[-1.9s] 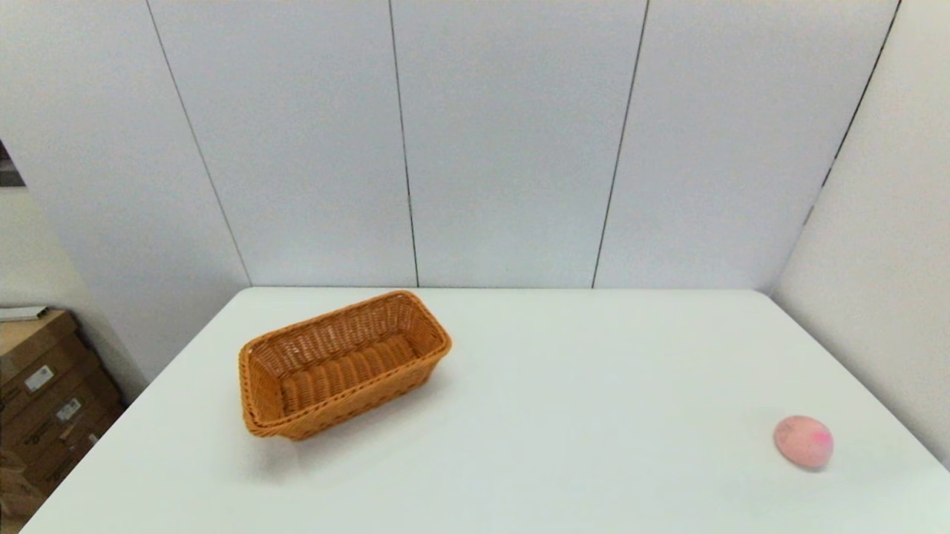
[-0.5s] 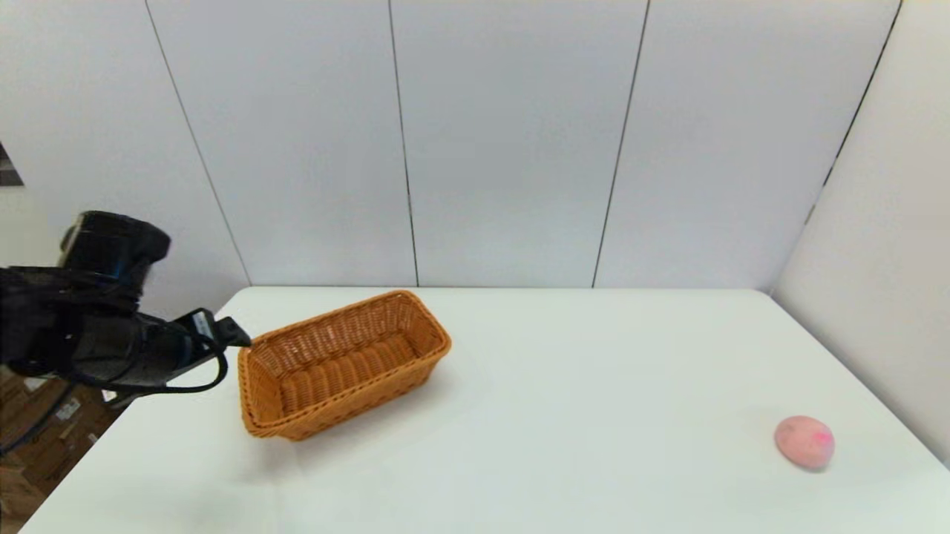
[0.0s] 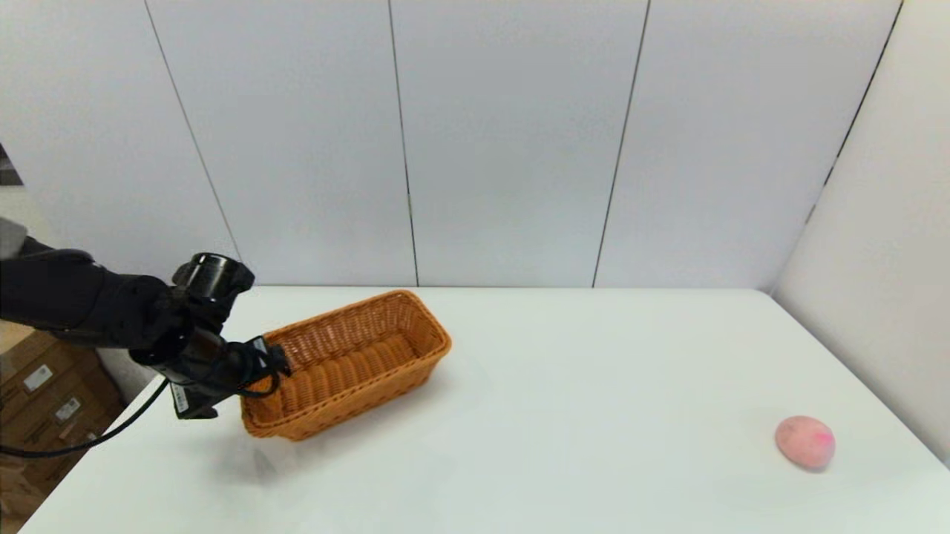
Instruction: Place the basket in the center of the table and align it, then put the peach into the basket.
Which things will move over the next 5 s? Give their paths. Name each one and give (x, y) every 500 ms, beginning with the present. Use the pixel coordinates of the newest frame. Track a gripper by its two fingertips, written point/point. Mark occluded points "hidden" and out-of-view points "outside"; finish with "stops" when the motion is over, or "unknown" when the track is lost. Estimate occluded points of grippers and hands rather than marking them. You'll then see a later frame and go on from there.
brown wicker basket: (343, 366) (343, 366) (350, 369) (388, 377) (445, 389) (502, 400) (512, 407) (510, 412) stops
robot's left gripper: (216, 416)/(285, 377) (247, 426)/(283, 404) (264, 415)/(278, 406) (289, 401)/(302, 390) (334, 383)/(344, 373) (410, 393)/(421, 385) (412, 414)/(424, 407) (392, 408)/(431, 384) (304, 345)/(361, 318) (110, 372)/(209, 341) outside/(37, 485)

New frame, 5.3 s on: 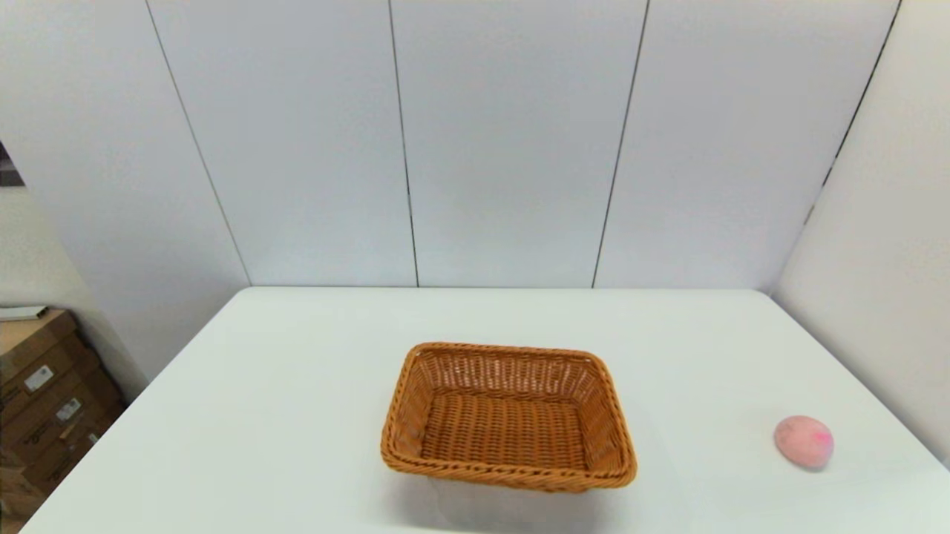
pink peach: (805, 442) (805, 442) (805, 442) (805, 442) (805, 442) (805, 442) (805, 442) (805, 441) (794, 432) (714, 389) (632, 365)
robot's right gripper: outside outside outside outside (941, 481)/outside (808, 420)/(910, 436) (777, 418)/(864, 440) (802, 441)/(842, 452) (804, 434)/(807, 435) (743, 378)/(746, 379) (628, 358)/(630, 358)

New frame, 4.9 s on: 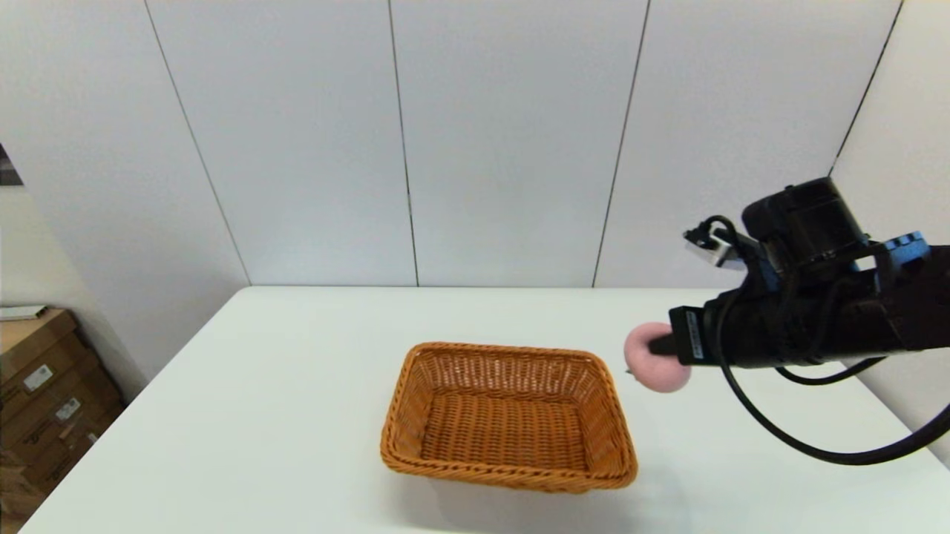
pink peach: (656, 357) (575, 390) (527, 442) stops
robot's right gripper: (657, 354)/(660, 354) (563, 387)/(574, 385) (535, 398)/(578, 389) (631, 343)/(685, 349) (771, 344)/(835, 362) (799, 350)/(867, 369) (854, 376)/(923, 389) outside outside outside outside

